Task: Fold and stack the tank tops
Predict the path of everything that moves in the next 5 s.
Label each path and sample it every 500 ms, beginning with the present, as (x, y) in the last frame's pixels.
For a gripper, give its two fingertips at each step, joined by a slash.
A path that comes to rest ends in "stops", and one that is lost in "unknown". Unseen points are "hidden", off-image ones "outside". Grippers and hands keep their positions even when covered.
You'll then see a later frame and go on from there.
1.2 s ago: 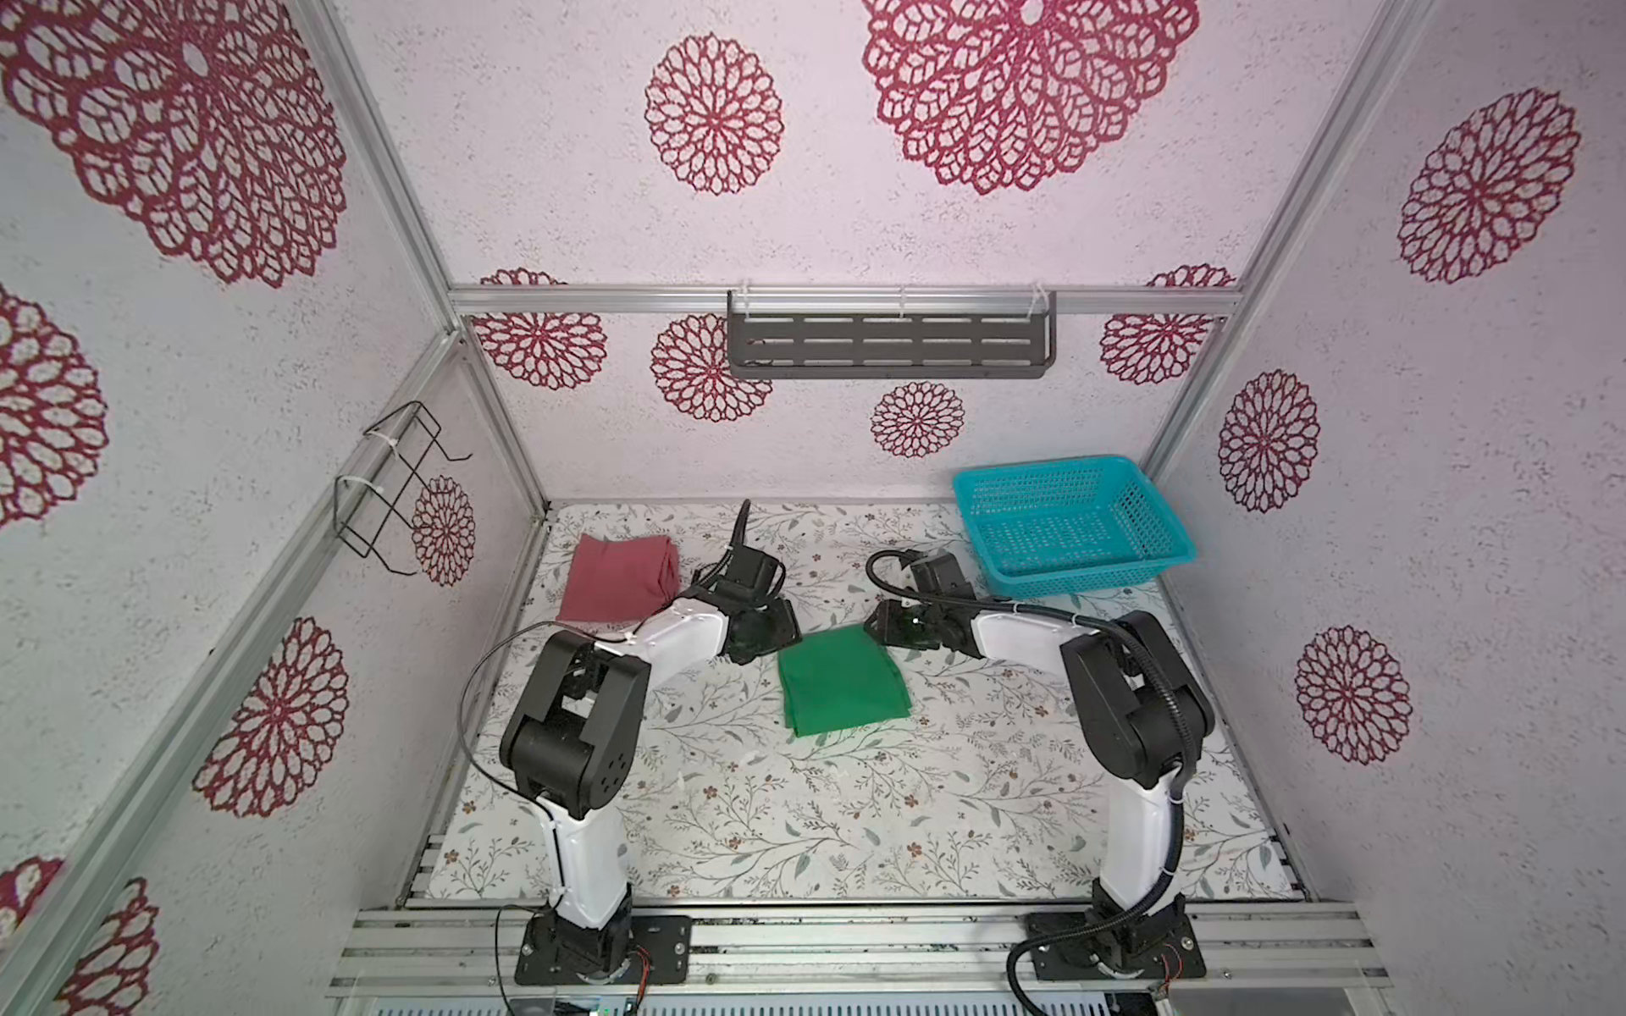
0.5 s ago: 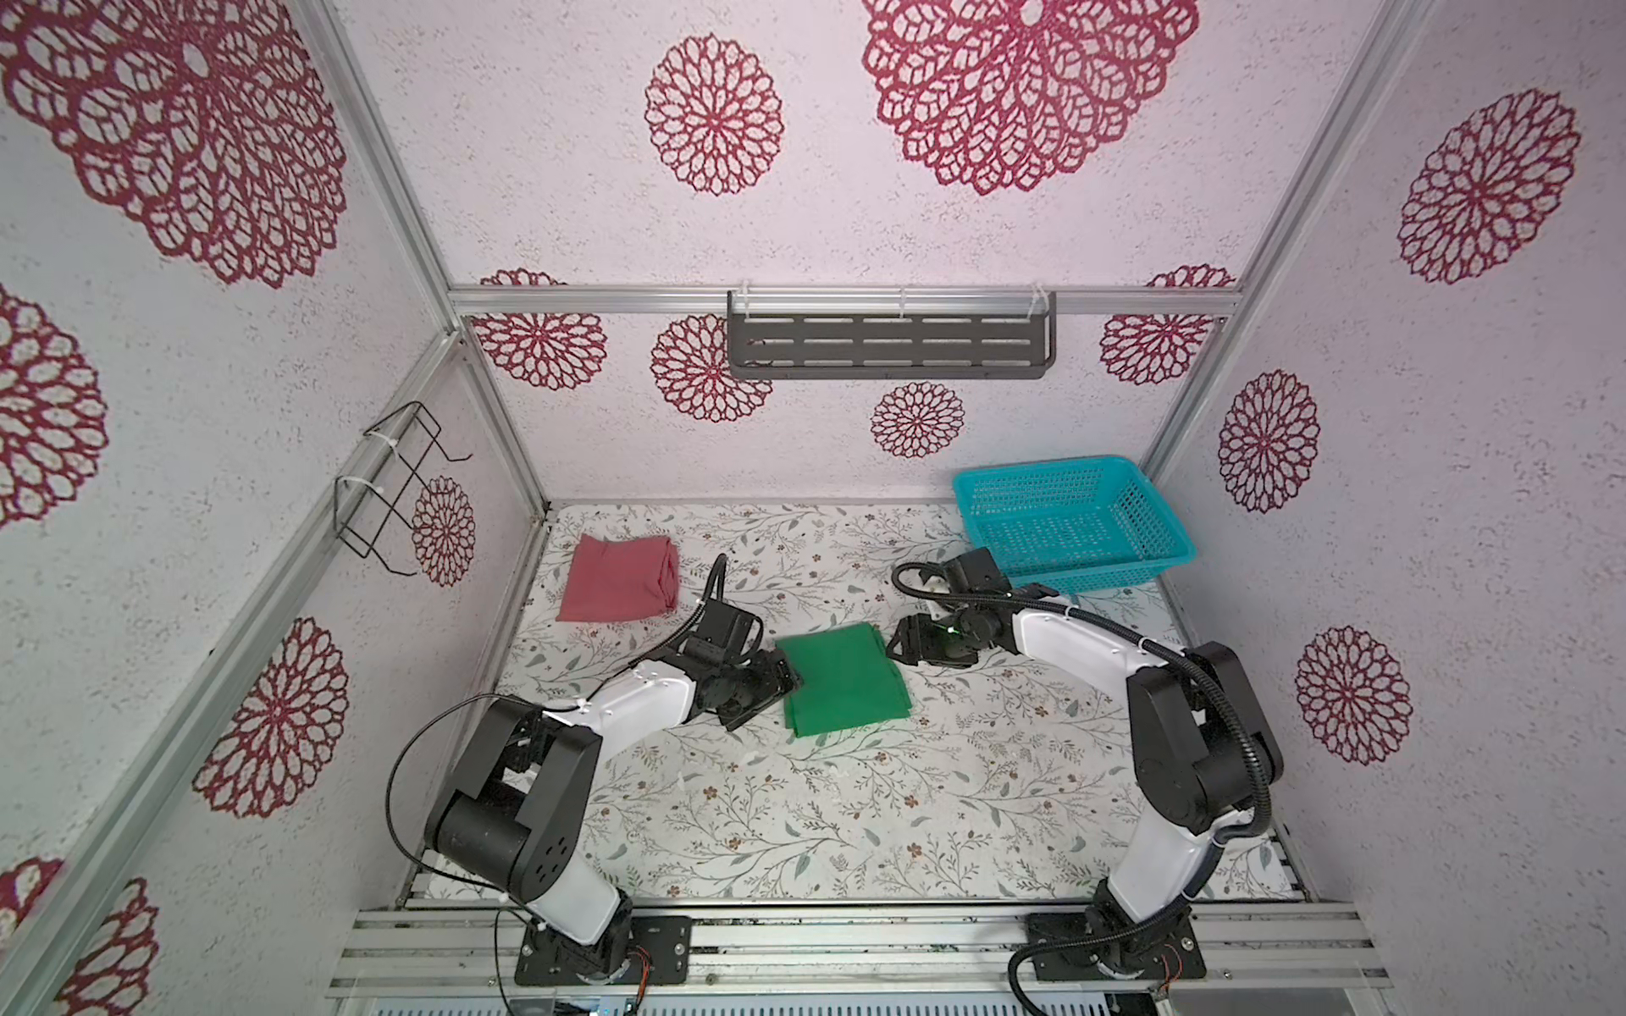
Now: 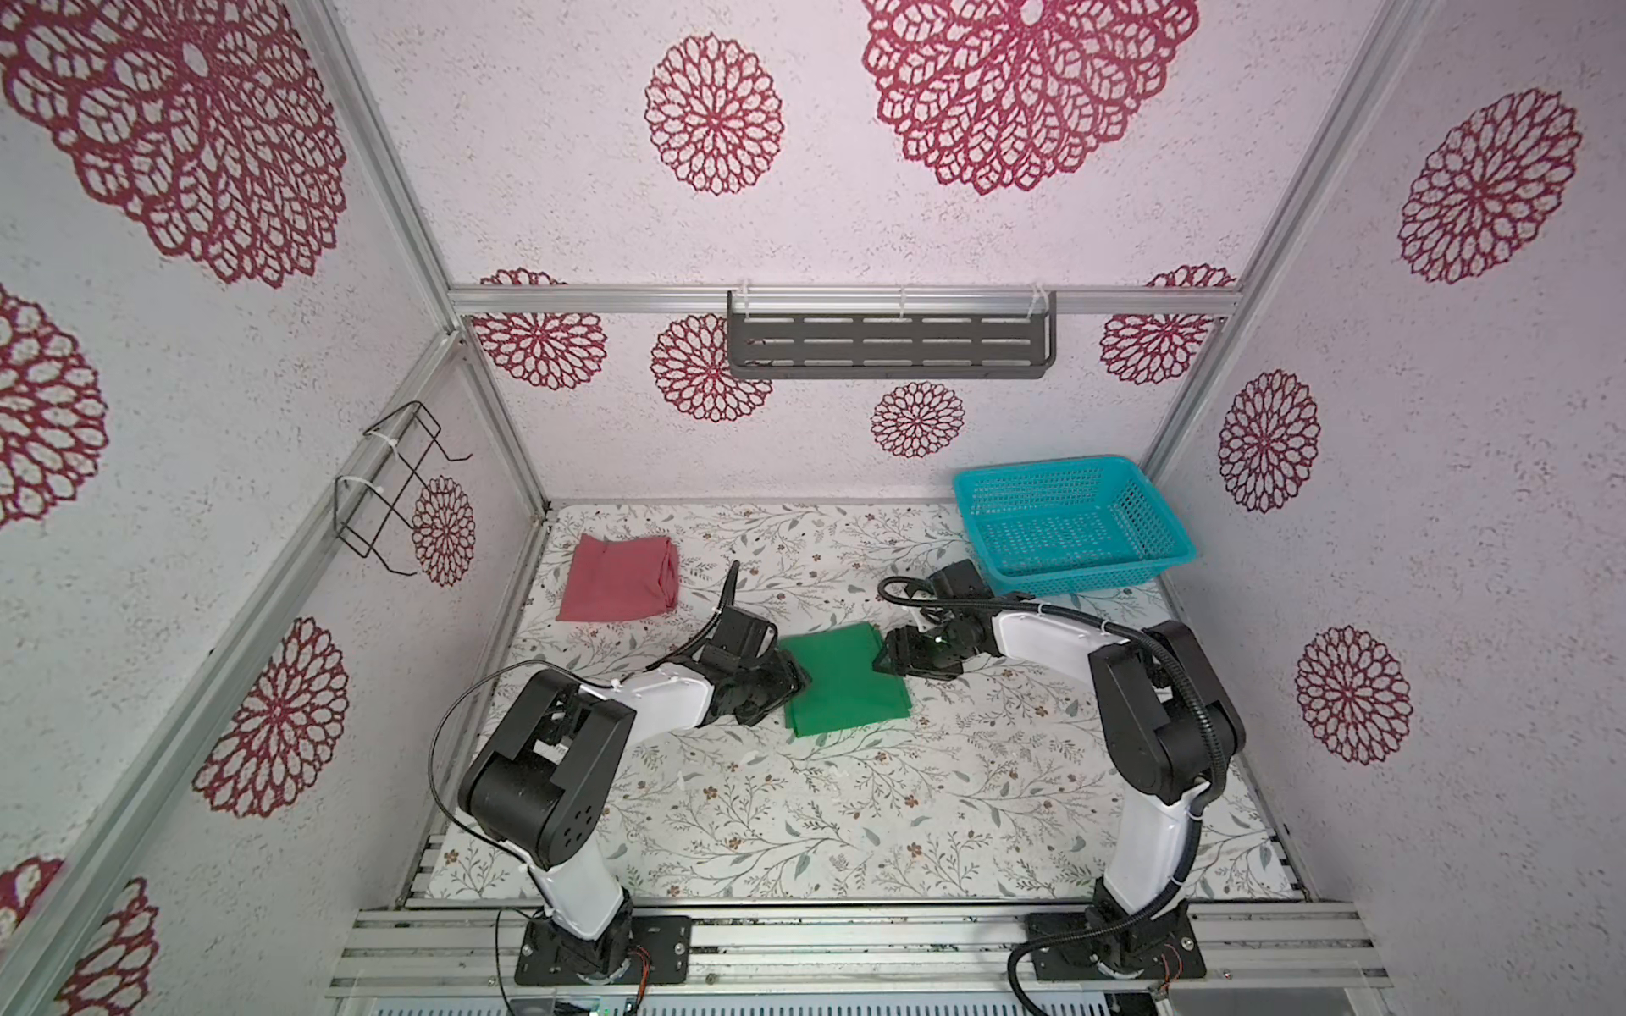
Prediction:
folded green tank top: (841, 678) (841, 678) (839, 678) (831, 663) (813, 660) (760, 632) (708, 605) (655, 577) (643, 577) (630, 577) (619, 581)
robot's left gripper: (778, 702)/(809, 680) (796, 701)/(817, 686) (808, 696)/(809, 695) (797, 663)/(799, 662) (774, 664)/(776, 663) (725, 614)/(727, 614) (660, 585)/(663, 585) (623, 571)/(626, 571) (610, 584)/(612, 583) (589, 560)/(592, 560) (552, 594)/(591, 589)
robot's right gripper: (874, 667)/(906, 670) (857, 673)/(887, 677) (849, 679)/(857, 681) (840, 664)/(845, 666) (827, 656)/(832, 658) (775, 625)/(778, 626) (704, 579)/(706, 579) (679, 578)/(682, 579) (682, 581)/(694, 581) (754, 576)/(766, 578) (770, 585)/(789, 581)

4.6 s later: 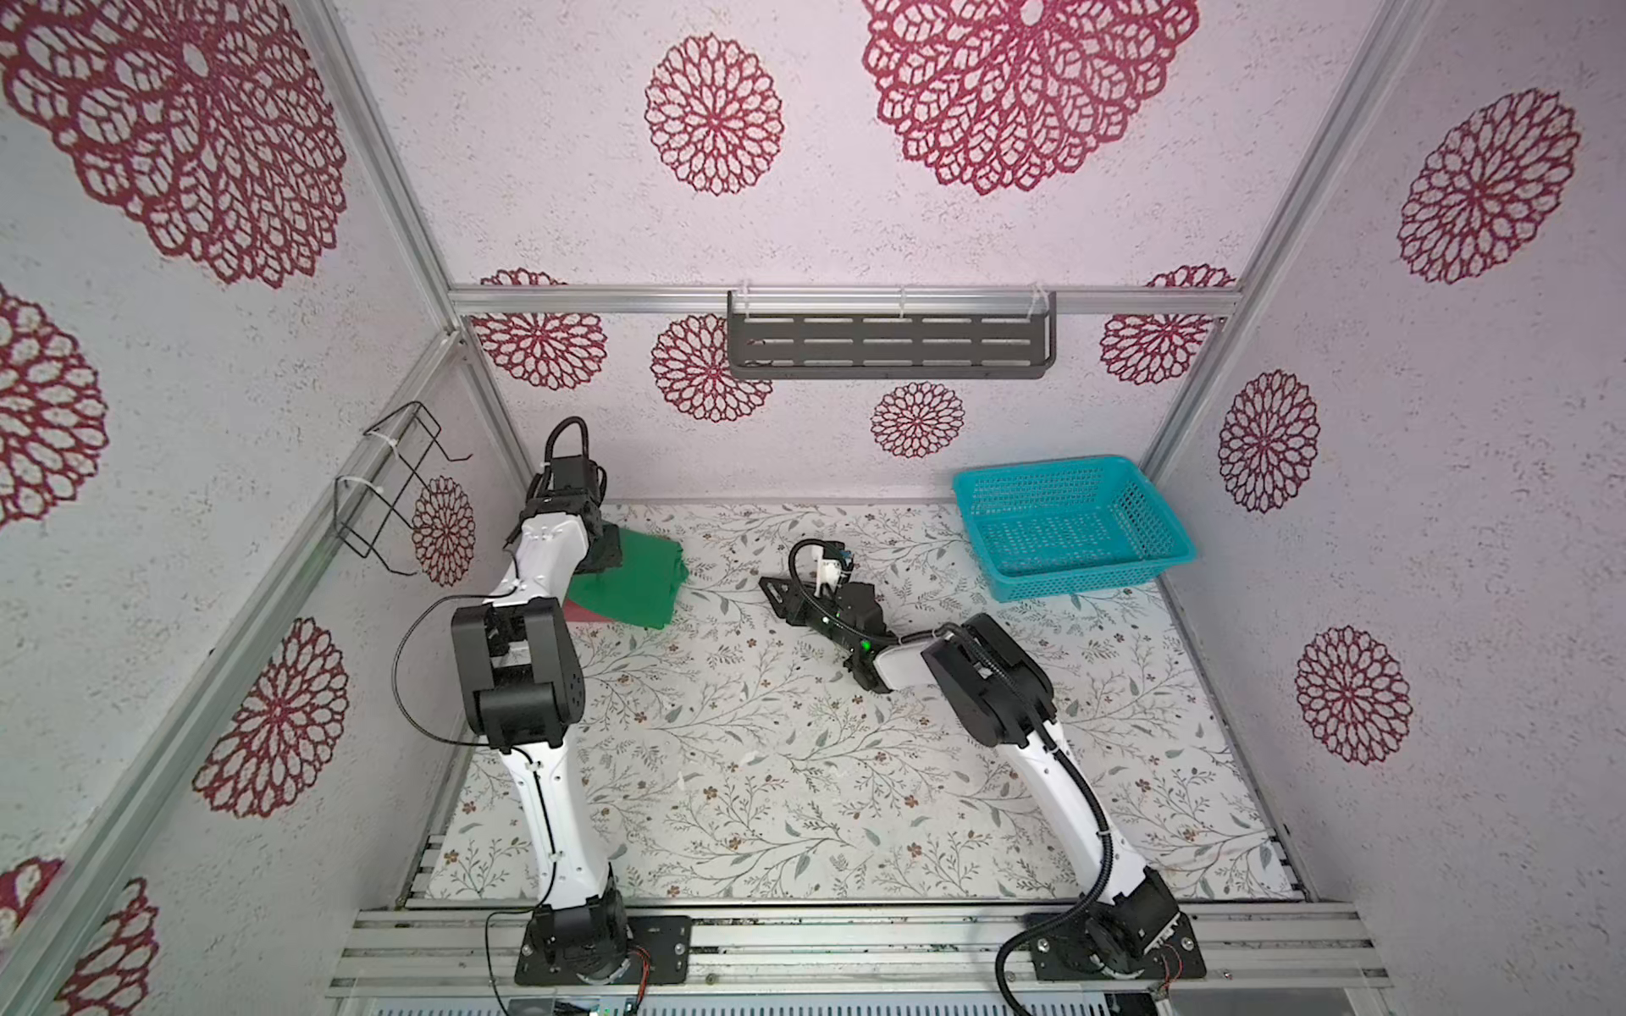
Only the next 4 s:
robot's left gripper: (585, 561)/(587, 561) (536, 593)/(592, 584) (524, 544)/(596, 526) (580, 640)/(644, 627) (584, 627)/(647, 617) (568, 632)/(630, 617) (556, 623)/(618, 608) (549, 645)/(610, 626) (544, 638)/(606, 616)
robot's right gripper: (759, 579)/(772, 580) (779, 578)/(801, 572) (957, 615)/(1017, 612) (1040, 683)/(1106, 692) (1051, 645)/(1116, 657) stops

